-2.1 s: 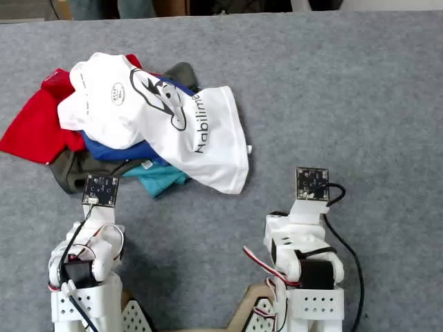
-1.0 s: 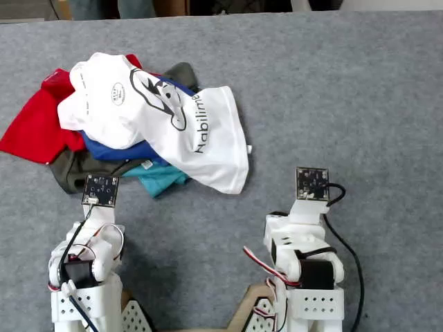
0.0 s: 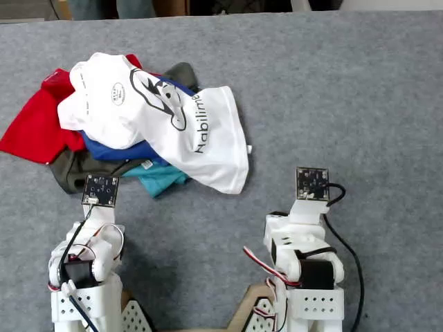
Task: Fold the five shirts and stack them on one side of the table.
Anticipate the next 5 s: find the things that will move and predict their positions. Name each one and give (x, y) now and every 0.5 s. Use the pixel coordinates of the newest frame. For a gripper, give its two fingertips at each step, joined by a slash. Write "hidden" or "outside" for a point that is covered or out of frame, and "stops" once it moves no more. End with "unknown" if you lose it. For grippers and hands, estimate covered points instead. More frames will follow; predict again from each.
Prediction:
white printed shirt: (158, 121) (158, 121) (158, 121) (158, 121) (158, 121) (158, 121) (158, 121) (155, 116) (173, 93) (314, 137) (339, 160)
left gripper: (104, 239)/(111, 240) (104, 239)/(111, 240) (104, 239)/(111, 240) (104, 239)/(111, 240) (104, 239)/(111, 240) (104, 239)/(111, 240) (104, 239)/(111, 240) (104, 239)/(111, 240) (104, 239)/(111, 240) (104, 239)/(111, 240) (101, 222)/(115, 222)
right gripper: (289, 223)/(278, 220) (289, 223)/(278, 220) (273, 223)/(262, 222) (269, 223)/(258, 223) (273, 181)/(251, 183) (278, 128)/(244, 133) (165, 123)/(144, 137) (166, 105)/(160, 109) (230, 59)/(223, 60) (334, 96)/(327, 94) (323, 145)/(317, 142)

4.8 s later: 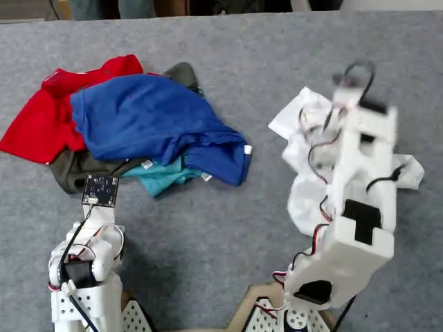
blue shirt: (159, 125) (159, 125) (159, 125) (157, 123) (119, 112) (61, 110) (53, 124) hidden (10, 127) stops
red shirt: (72, 111) (72, 111) (72, 111) (70, 109) (69, 106) (70, 102) (71, 102) (57, 98) (46, 96) stops
dark olive shirt: (120, 131) (120, 131) (120, 131) (119, 129) (117, 128) (116, 129) (116, 126) (89, 119) (71, 117) stops
teal shirt: (167, 138) (167, 138) (167, 138) (167, 138) (167, 138) (167, 138) (167, 138) (167, 138) (167, 138) (167, 138) (156, 136)
left gripper: (104, 239)/(111, 240) (97, 197)/(122, 196) (96, 133)/(143, 137) (101, 114)/(123, 115) (104, 102)/(111, 102) outside (88, 94)/(108, 90) (46, 100)/(52, 98) (23, 91)/(48, 81) (114, 119)/(149, 117) (161, 127)/(167, 128)
right gripper: (327, 142)/(320, 139) (318, 149)/(311, 147) stops

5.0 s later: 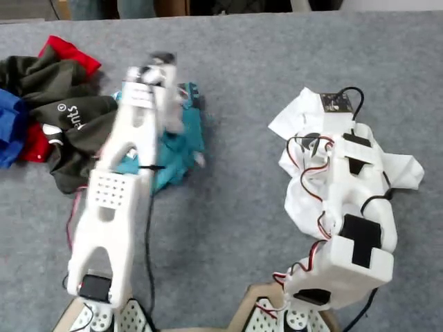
white printed shirt: (339, 160) (339, 160) (334, 166) (302, 175) (271, 183) (246, 195) (244, 200) (244, 201) (267, 186) (296, 168) (312, 163)
teal shirt: (156, 136) (5, 97) (12, 143) (12, 156) (11, 168) (10, 178) stops
left gripper: (161, 127)/(167, 128) outside (0, 158)/(28, 138) (31, 171)/(63, 157) (62, 183)/(98, 176) (87, 195)/(125, 193) (71, 200)/(108, 194) (56, 205)/(92, 195) (78, 199)/(115, 193) (109, 190)/(147, 190) (178, 182)/(210, 188)
right gripper: (318, 149)/(311, 147) (318, 149)/(311, 147) (311, 159)/(305, 160) (305, 176)/(299, 178) (299, 193)/(293, 197) (301, 210)/(295, 223) (272, 198)/(266, 223) (208, 184)/(209, 207) (255, 166)/(254, 181) (331, 146)/(327, 152) (389, 147)/(384, 150)

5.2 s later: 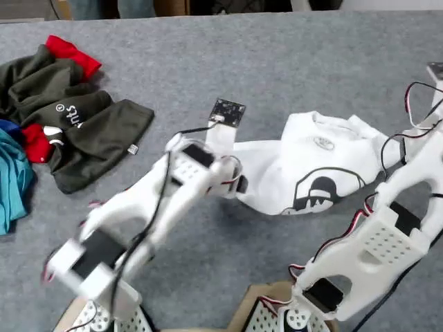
white printed shirt: (315, 165) (305, 160) (206, 154) (226, 178) (246, 203) (263, 225) (269, 233) (272, 234) (275, 238) (277, 248) (277, 248)
left gripper: (216, 178)/(244, 188) (199, 165)/(206, 167) (93, 142)/(100, 141) (109, 157)/(116, 157) (125, 173)/(131, 174) (138, 188)/(144, 189) (141, 197)/(147, 199) (141, 197)/(147, 200) (140, 197)/(147, 200) (136, 200)/(146, 205) (134, 205)/(143, 210)
right gripper: (407, 154)/(402, 156) (401, 154)/(395, 156) (324, 149)/(318, 153) (339, 189)/(334, 193) (355, 228)/(349, 234) (361, 252)/(353, 261) (327, 212)/(309, 228) (284, 177)/(268, 187) (307, 205)/(300, 210) (335, 238)/(327, 245) (334, 228)/(321, 242)

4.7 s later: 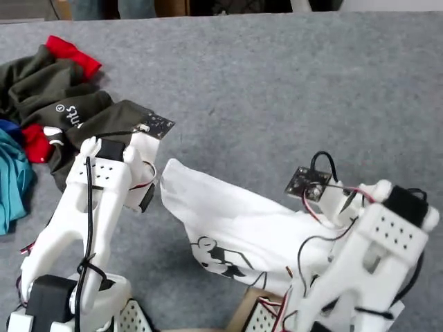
white printed shirt: (277, 248) (277, 248) (278, 246) (296, 187) (303, 180) (306, 180) (292, 192) (279, 201) (276, 202) stops
left gripper: (134, 205)/(143, 210) (134, 205)/(143, 210) (134, 205)/(143, 210) (134, 205)/(143, 210) (134, 204)/(144, 209) (134, 203)/(144, 208) (132, 202)/(142, 206) (112, 189)/(123, 191) (94, 176)/(105, 176) (116, 167)/(126, 168) (120, 185)/(130, 188)
right gripper: (332, 237)/(320, 249) (335, 223)/(322, 237) (291, 235)/(281, 240) (315, 144)/(308, 147) (318, 160)/(308, 161) (312, 174)/(303, 177) (266, 221)/(262, 226) (232, 236)/(230, 250) (230, 209)/(222, 227) (279, 188)/(264, 199) (296, 205)/(284, 211)

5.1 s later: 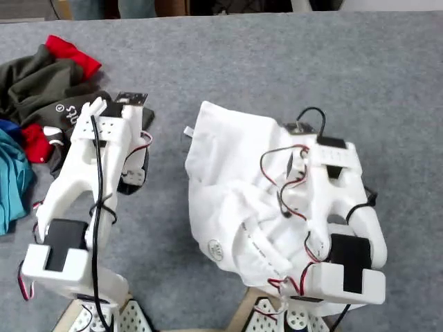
left gripper: (120, 190)/(129, 193) (121, 203)/(130, 206) stops
right gripper: (298, 210)/(286, 215) (295, 212)/(283, 217) (292, 205)/(279, 210) (298, 208)/(285, 211) (313, 205)/(300, 207) (292, 203)/(277, 205) (286, 201)/(272, 204) stops

